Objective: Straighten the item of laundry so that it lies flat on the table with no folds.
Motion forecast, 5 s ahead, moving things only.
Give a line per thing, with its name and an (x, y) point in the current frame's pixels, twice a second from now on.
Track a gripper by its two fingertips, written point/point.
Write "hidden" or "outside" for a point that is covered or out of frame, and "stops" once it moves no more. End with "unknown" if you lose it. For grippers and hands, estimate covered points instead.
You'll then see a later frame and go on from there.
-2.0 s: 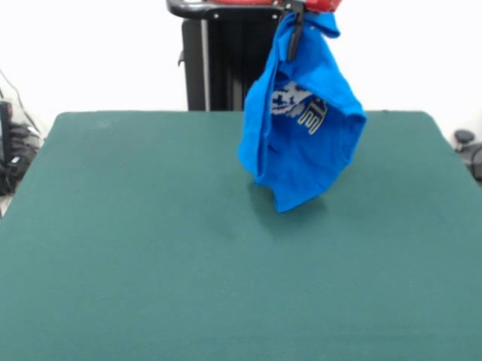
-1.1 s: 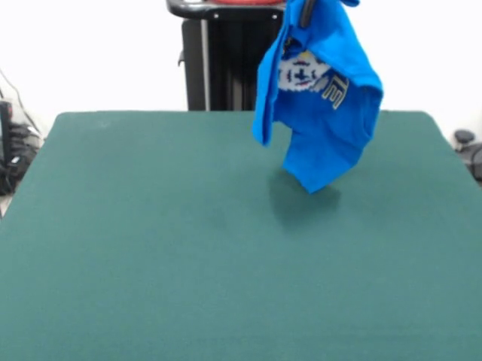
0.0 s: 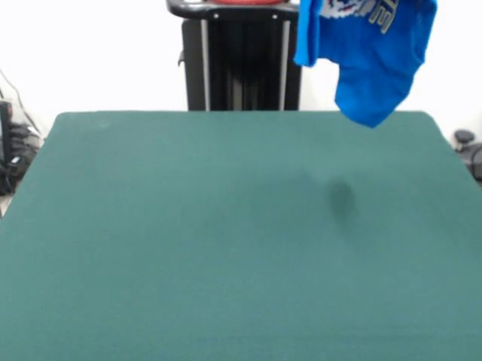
blue T-shirt: (367, 17) (334, 41) (305, 71) (300, 80) (278, 106) (266, 129) (268, 143) (281, 144) (293, 138) (302, 128) (295, 146)
gripper: outside outside outside outside (269, 9)/(269, 9) (238, 60)/(238, 60) (256, 80)/(256, 80) (263, 78)/(263, 78) (279, 71)/(279, 71) (292, 53)/(292, 53) (275, 47)/(275, 47)

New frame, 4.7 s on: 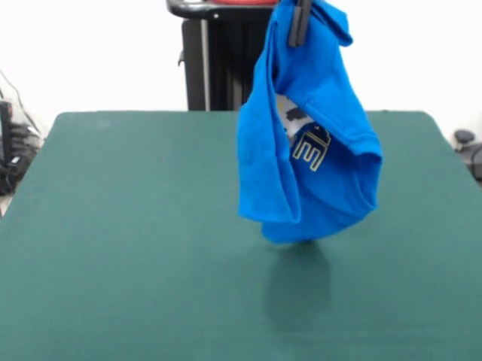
blue T-shirt: (306, 133) (288, 155) (274, 176) (275, 187) (271, 207) (268, 220) (270, 220) (273, 217) (275, 206) stops
gripper: (288, 45)/(288, 45) (265, 69)/(265, 69) (248, 107)/(248, 107) (253, 118)/(253, 118) (251, 138)/(251, 138) (247, 161)/(247, 161) (248, 159)/(248, 159) (266, 158)/(266, 158) (267, 142)/(267, 142) (265, 135)/(265, 135) (257, 145)/(257, 145)

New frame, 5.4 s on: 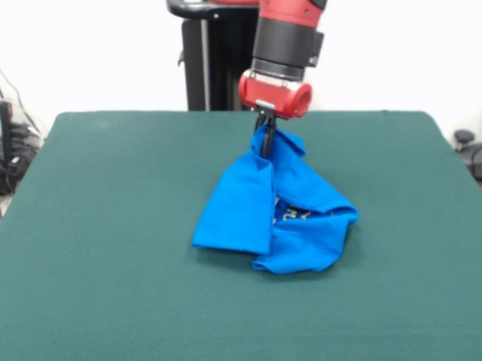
gripper: (261, 156)/(261, 156) (275, 162)/(255, 154) (275, 163)/(254, 155) (276, 152)/(255, 145) (292, 140)/(270, 132) (322, 157)/(297, 149) (301, 169)/(275, 159) (263, 170)/(235, 158) (253, 169)/(220, 157) (238, 174)/(203, 161) (218, 199)/(186, 187)

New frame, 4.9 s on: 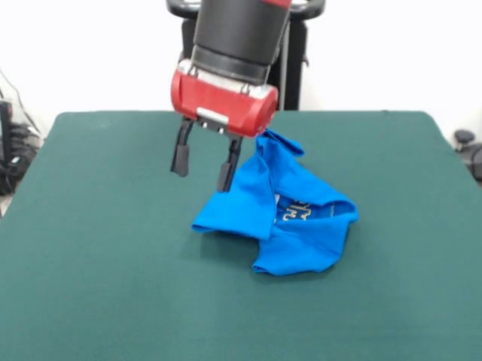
gripper: (218, 195)/(186, 183) (241, 215)/(210, 204) (262, 195)/(228, 185) (274, 193)/(239, 183) (270, 208)/(238, 198) (268, 213)/(237, 204) (291, 209)/(260, 202) (294, 210)/(263, 203) (299, 223)/(269, 218) (310, 226)/(282, 221) (310, 226)/(282, 221)

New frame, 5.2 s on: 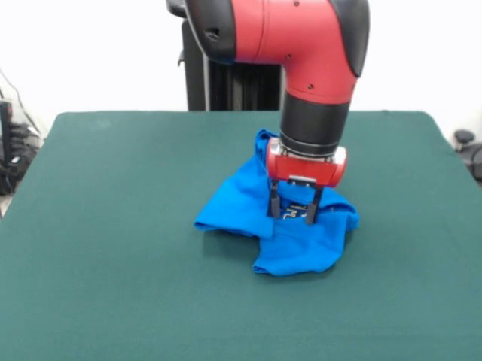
gripper: (309, 226)/(281, 221) (302, 213)/(272, 207) (302, 202)/(270, 197) (311, 209)/(281, 204) (310, 212)/(281, 207) (297, 209)/(268, 203) (293, 211)/(264, 205) (284, 222)/(257, 215) (280, 233)/(253, 227) stops

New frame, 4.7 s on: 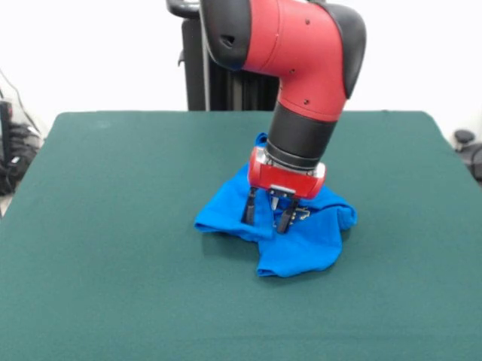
blue T-shirt: (279, 211) (276, 214) (270, 219) (269, 220) (267, 219) (265, 219) (257, 216) (224, 208) (212, 205) (224, 210) (227, 211)
gripper: (279, 234)/(252, 228) (271, 239)/(245, 232) (265, 243)/(238, 236) (263, 243)/(237, 236) (248, 240)/(248, 240) (246, 241)/(246, 241) (230, 224)/(230, 224) (186, 188)/(186, 188) (195, 187)/(195, 187) (226, 200)/(226, 200) (227, 203)/(227, 203)

